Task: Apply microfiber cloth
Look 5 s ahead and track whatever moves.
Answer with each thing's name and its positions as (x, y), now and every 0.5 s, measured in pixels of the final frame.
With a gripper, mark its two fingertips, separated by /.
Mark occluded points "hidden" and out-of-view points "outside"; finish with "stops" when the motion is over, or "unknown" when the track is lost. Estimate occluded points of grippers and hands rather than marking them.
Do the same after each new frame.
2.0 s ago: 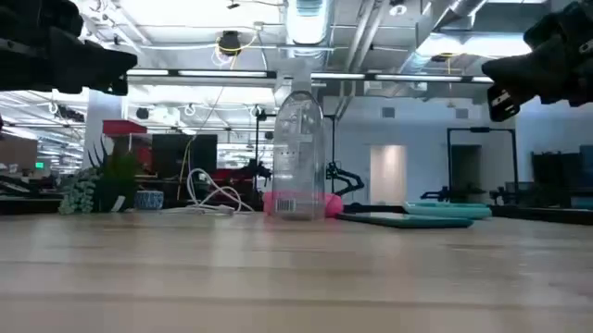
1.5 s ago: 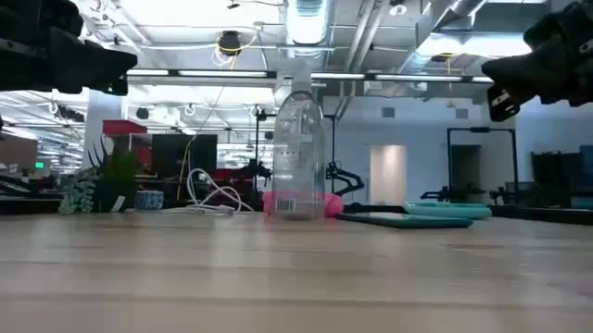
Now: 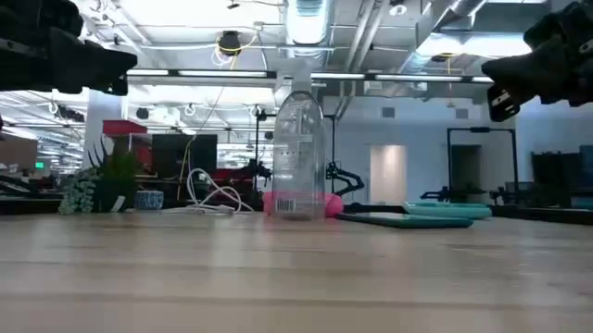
clear plastic spray bottle: (299, 151) (299, 151) (299, 151) (299, 151) (299, 151) (299, 151) (298, 134) (372, 99) (531, 97) (572, 132) (577, 132)
right gripper: (482, 67)/(484, 70) (472, 51)/(474, 54) (456, 65)/(459, 68) (433, 152)/(441, 158) (382, 134)/(387, 141) (319, 74)/(325, 87) (294, 50)/(297, 60) outside outside outside outside

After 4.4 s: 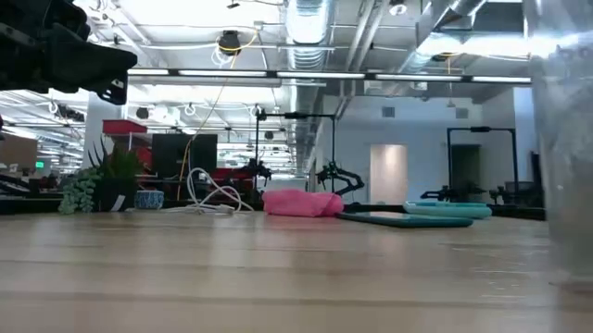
pink microfiber cloth: (301, 203) (301, 203) (301, 203) (301, 203) (301, 203) (300, 200) (277, 170) (241, 109) (257, 128) (153, 111) (232, 209)
left gripper: (137, 57)/(135, 61) (137, 57)/(135, 61) (137, 57)/(135, 61) (137, 57)/(135, 61) (137, 56)/(135, 60) (137, 56)/(135, 60) (137, 56)/(135, 60) (138, 56)/(136, 60) (140, 57)/(138, 61) (111, 66)/(108, 70) (116, 72)/(112, 76)
right gripper: outside outside outside (335, 38)/(340, 38) (313, 177)/(316, 171) (310, 202)/(313, 197) (281, 125)/(285, 122) (249, 10)/(254, 11) (265, 32)/(271, 33) (250, 12)/(256, 13) (321, 178)/(325, 175)

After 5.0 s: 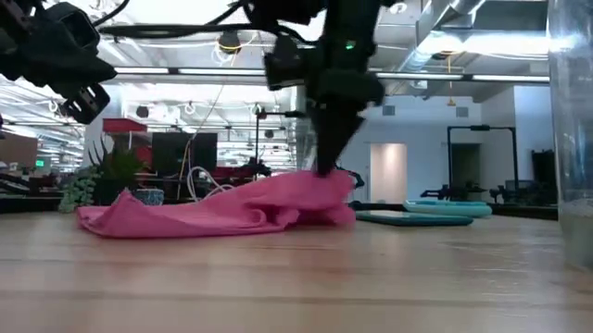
pink microfiber cloth: (232, 209) (232, 212) (233, 214) (232, 215) (180, 223) (156, 223) (150, 222) (146, 221) (143, 221) stops
left gripper: (116, 72)/(112, 76) (99, 81)/(117, 68) (81, 90)/(121, 60) (99, 183)/(133, 177) (27, 223)/(49, 218) (42, 193)/(52, 188) (37, 196)/(46, 192) (21, 211)/(32, 207) (15, 215)/(27, 211) (24, 201)/(35, 198) (6, 212)/(17, 209)
right gripper: (321, 178)/(325, 175) (303, 173)/(308, 171) (286, 168)/(292, 167) (309, 196)/(313, 194) (321, 198)/(325, 195) (273, 192)/(277, 189) (269, 201)/(274, 199) (280, 215)/(285, 212) (282, 211)/(287, 209) (271, 181)/(276, 180) (293, 196)/(279, 191)

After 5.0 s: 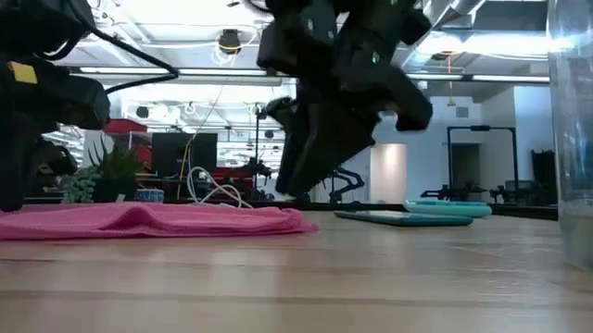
pink microfiber cloth: (141, 221) (141, 221) (141, 221) (141, 221) (140, 221) (140, 221) (139, 221) (136, 219) (148, 198) (148, 200) (143, 208)
left gripper: (6, 212)/(17, 209) (2, 212)/(7, 208) (0, 210)/(1, 205) (0, 202)/(0, 197) (0, 189)/(0, 184) (0, 177)/(0, 170) (0, 164)/(0, 155) (0, 164)/(0, 155) (0, 178)/(0, 170) (0, 188)/(0, 181) (0, 196)/(0, 190)
right gripper: (293, 196)/(279, 191) (305, 219)/(291, 213) (310, 228)/(294, 221) (304, 226)/(293, 220) (303, 227)/(290, 220) (306, 232)/(286, 223) (310, 238)/(282, 225) (280, 204)/(270, 200) (249, 151)/(245, 149) (265, 155)/(259, 153) (291, 175)/(285, 173)

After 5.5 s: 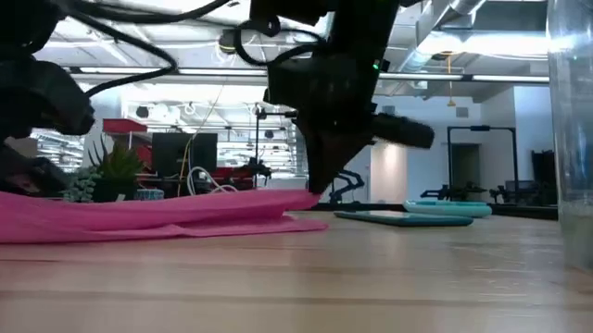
left gripper: (0, 203)/(0, 199) (0, 188)/(0, 183) (0, 198)/(0, 192) (0, 212)/(0, 206) (0, 215)/(1, 209) (0, 209)/(1, 204) (0, 204)/(0, 198) (8, 201)/(12, 195) (27, 201)/(40, 199) (51, 199)/(66, 197) (78, 196)/(90, 192)
right gripper: (317, 194)/(310, 192) (323, 211)/(313, 207) (309, 195)/(297, 191) (320, 205)/(308, 202) (297, 205)/(289, 203) (265, 202)/(258, 201) (250, 210)/(241, 209) (238, 210)/(228, 208) (231, 197)/(223, 194) (226, 194)/(219, 189) (223, 196)/(217, 191)

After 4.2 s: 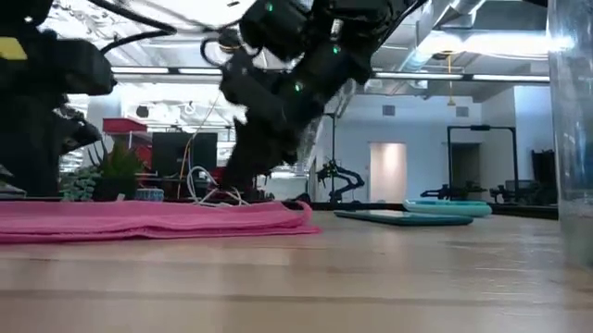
pink microfiber cloth: (136, 221) (136, 222) (136, 222) (138, 223) (140, 222) (141, 222) (141, 222) (141, 222) (141, 221) (141, 220) (172, 204)
left gripper: (35, 202)/(52, 200) (62, 198)/(76, 195) (89, 194)/(100, 190) (83, 213)/(91, 211) (118, 194)/(128, 192) (138, 179)/(150, 175) (121, 195)/(135, 198) (52, 199)/(67, 199) (53, 208)/(67, 207) (72, 219)/(84, 216) (87, 208)/(99, 205)
right gripper: (228, 192)/(221, 188) (225, 195)/(218, 190) (221, 197)/(216, 192) (242, 208)/(231, 204) (224, 183)/(215, 178) (212, 190)/(201, 184) (294, 208)/(266, 206) (307, 209)/(284, 206) (293, 213)/(303, 208) (275, 217)/(325, 210) (261, 171)/(317, 166)

